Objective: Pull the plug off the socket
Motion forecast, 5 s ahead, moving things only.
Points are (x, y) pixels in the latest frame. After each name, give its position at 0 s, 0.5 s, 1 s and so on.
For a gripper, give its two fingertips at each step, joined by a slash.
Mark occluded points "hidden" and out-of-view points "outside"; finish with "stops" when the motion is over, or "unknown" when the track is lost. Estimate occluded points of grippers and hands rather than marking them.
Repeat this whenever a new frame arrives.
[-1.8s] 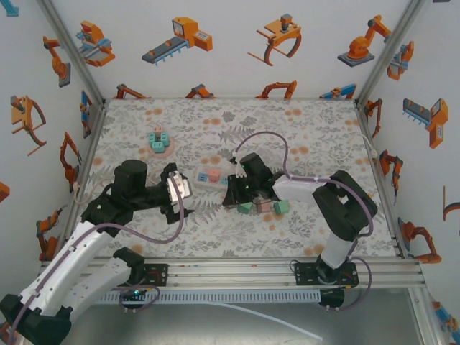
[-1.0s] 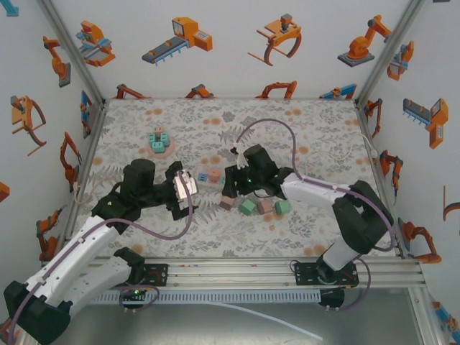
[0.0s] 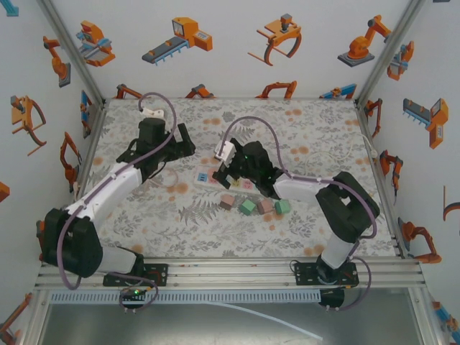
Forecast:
salmon pink cube plug: (213, 175) (213, 176) (213, 176) (213, 177) (214, 176) (215, 172) (215, 162) (216, 152) (215, 171) (211, 194) (212, 200)
robot's left gripper: (168, 141)/(191, 136) (173, 158)/(194, 149) (185, 168)/(196, 162) (190, 173)/(197, 168) (190, 173)/(197, 168) (190, 173)/(197, 168) (190, 173)/(197, 168) (181, 164)/(194, 157) (163, 149)/(182, 158) (181, 182)/(191, 211) (187, 188)/(192, 218)
robot's right gripper: (208, 170)/(220, 148) (205, 170)/(214, 153) (205, 171)/(211, 160) (204, 171)/(208, 162) (204, 171)/(207, 164) (204, 171)/(207, 164) (201, 160)/(204, 153) (207, 144)/(212, 139) (218, 153)/(223, 152) (203, 183)/(208, 182) (204, 186)/(213, 183)

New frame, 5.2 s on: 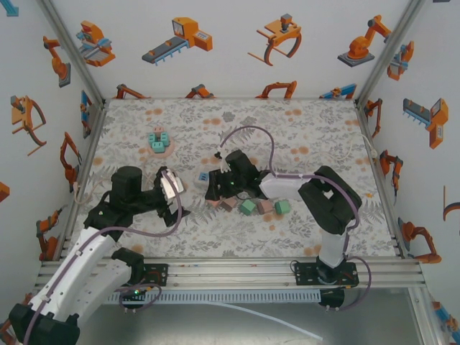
round pink socket: (161, 146) (161, 146) (161, 146) (161, 146) (167, 146) (190, 150) (213, 154) (231, 157) stops
teal cube plug: (158, 147) (158, 147) (158, 147) (158, 147) (165, 147) (185, 150) (206, 154) (222, 156) stops
teal cube plug: (165, 139) (165, 139) (165, 139) (165, 139) (172, 140) (194, 146) (215, 152) (233, 157) stops
teal cube plug: (152, 139) (152, 139) (152, 139) (152, 139) (159, 139) (183, 142) (208, 145) (228, 147) stops
small pink plug: (158, 132) (158, 132) (158, 132) (158, 132) (166, 132) (192, 138) (218, 143) (239, 147) stops
robot's left gripper: (184, 179)/(194, 206) (141, 146)/(167, 143) (120, 134)/(136, 115) (138, 132)/(152, 122) (157, 128)/(164, 126) (205, 129)/(212, 131) (233, 128)/(241, 135) (192, 103)/(206, 100) (202, 137)/(213, 130) (214, 146)/(222, 141) (215, 145)/(221, 141)
robot's right gripper: (205, 185)/(215, 183) (213, 158)/(226, 153) (221, 161)/(234, 157) (225, 163)/(238, 159) (226, 163)/(238, 160) (235, 159)/(248, 156) (254, 149)/(270, 148) (247, 115)/(262, 113) (230, 128)/(244, 125) (231, 139)/(240, 137) (232, 138)/(238, 136)

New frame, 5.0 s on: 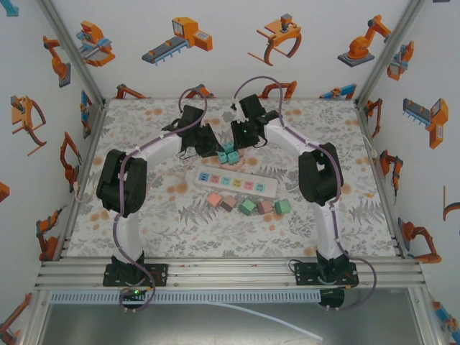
round pink socket: (231, 157) (232, 157) (233, 157) (235, 156) (240, 154) (242, 154) (243, 157) stops
teal cube plug: (223, 157) (223, 155) (224, 154) (226, 152) (229, 150) (232, 151) (232, 154) stops
teal cube plug: (234, 157) (234, 157) (235, 155) (236, 154) (239, 153) (241, 153) (242, 156) stops
teal cube plug: (229, 148) (230, 147) (232, 146) (233, 144) (237, 143) (240, 143) (241, 146) stops
small pink plug: (239, 149) (241, 149) (242, 149) (244, 149) (247, 148) (250, 148) (252, 151) stops
robot's left gripper: (215, 145)/(221, 141) (216, 143)/(223, 140) (217, 141)/(224, 138) (219, 138)/(225, 135) (224, 136)/(231, 134) (227, 133)/(234, 131) (231, 136)/(238, 135) (227, 144)/(237, 142) stops
robot's right gripper: (232, 138)/(238, 136) (232, 138)/(239, 136) (236, 136)/(243, 135) (237, 134)/(244, 133) (241, 133)/(248, 132) (242, 127)/(249, 127) (240, 132)/(242, 132) (250, 131)/(263, 132) (244, 139)/(255, 139) (247, 142)/(255, 143) (249, 141)/(256, 142)

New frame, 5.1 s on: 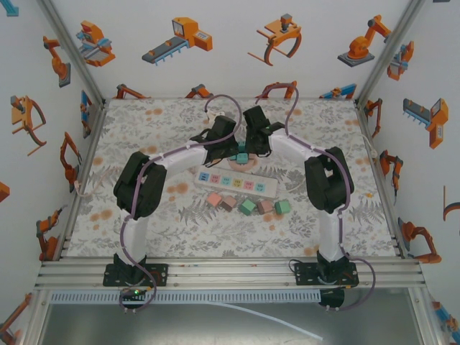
round pink socket: (242, 158) (243, 157) (243, 157) (248, 158) (250, 159) (250, 159) (245, 158) (241, 159) (236, 160) (234, 158) (233, 158)
teal cube plug: (233, 155) (233, 155) (233, 154) (238, 154) (240, 154) (239, 155) (234, 155) (230, 157) (227, 157) (224, 156) (223, 155)
teal cube plug: (241, 147) hidden hidden (248, 147) (250, 147) (249, 147) (244, 147) (240, 149) (235, 149) (233, 148) (232, 147)
small pink plug: (252, 154) (252, 154) (253, 153) (257, 154) (260, 154) (260, 155) (255, 154) (251, 154) (246, 154) (244, 153) (243, 152)
robot's left gripper: (229, 143)/(237, 141) (230, 142)/(237, 140) (230, 141)/(238, 140) (234, 141)/(242, 140) (237, 141)/(244, 140) (235, 143)/(242, 142) (228, 140)/(237, 138) (227, 145)/(234, 144) (223, 145)/(230, 143) (223, 141)/(230, 141) (219, 143)/(226, 140)
robot's right gripper: (249, 141)/(256, 141) (248, 140)/(255, 141) (249, 139)/(256, 140) (255, 139)/(262, 141) (258, 140)/(265, 141) (257, 142)/(264, 144) (249, 137)/(256, 138) (244, 143)/(252, 143) (242, 142)/(249, 142) (239, 140)/(247, 140) (239, 140)/(246, 140)

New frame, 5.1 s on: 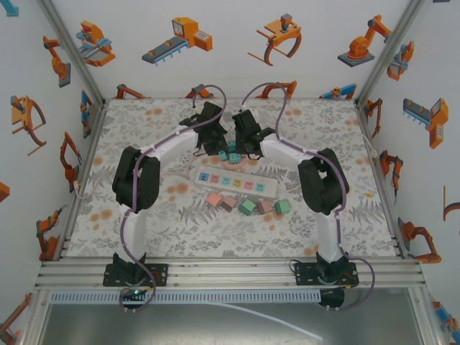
teal cube plug: (223, 155) (227, 136) (217, 130) (205, 156) (217, 204) (230, 221) (236, 223) stops
robot's left gripper: (219, 143)/(226, 140) (228, 123)/(236, 122) (212, 114)/(220, 112) (196, 138)/(203, 136) (211, 185)/(216, 185) (232, 211)/(237, 212) (238, 205)/(244, 206) (234, 200)/(245, 203) (202, 141)/(218, 139) (199, 139)/(210, 134) (216, 149)/(225, 145)
robot's right gripper: (239, 140)/(246, 140) (239, 138)/(246, 139) (238, 139)/(246, 139) (238, 140)/(249, 140) (244, 129)/(256, 130) (252, 125)/(266, 127) (256, 128)/(270, 130) (258, 126)/(272, 128) (254, 114)/(267, 115) (235, 124)/(248, 124) (238, 143)/(250, 143)

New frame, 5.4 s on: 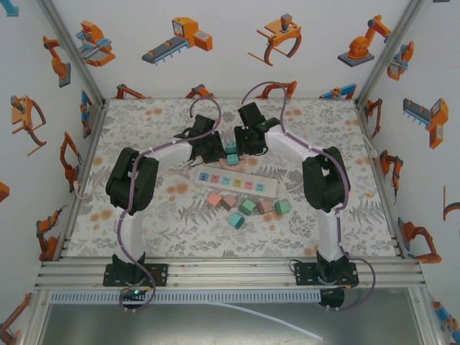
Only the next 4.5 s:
round pink socket: (232, 159) (233, 158) (233, 158) (234, 157) (235, 157) (237, 156) (239, 156) (239, 157) (239, 158) (242, 160)
teal cube plug: (232, 160) (233, 158) (234, 157) (235, 156) (236, 156) (236, 155) (238, 156) (239, 157) (240, 158) (242, 160)
robot's left gripper: (218, 150)/(226, 147) (219, 149)/(225, 146) (219, 147)/(225, 145) (220, 145)/(224, 144) (221, 145)/(226, 143) (222, 143)/(227, 142) (225, 143)/(231, 142) (224, 151)/(233, 148) (227, 151)/(236, 147) (227, 153)/(236, 150)
robot's right gripper: (237, 143)/(247, 143) (237, 141)/(245, 141) (238, 140)/(244, 140) (240, 139)/(246, 140) (243, 139)/(249, 140) (241, 137)/(248, 137) (246, 138)/(253, 139) (242, 142)/(250, 143) stops

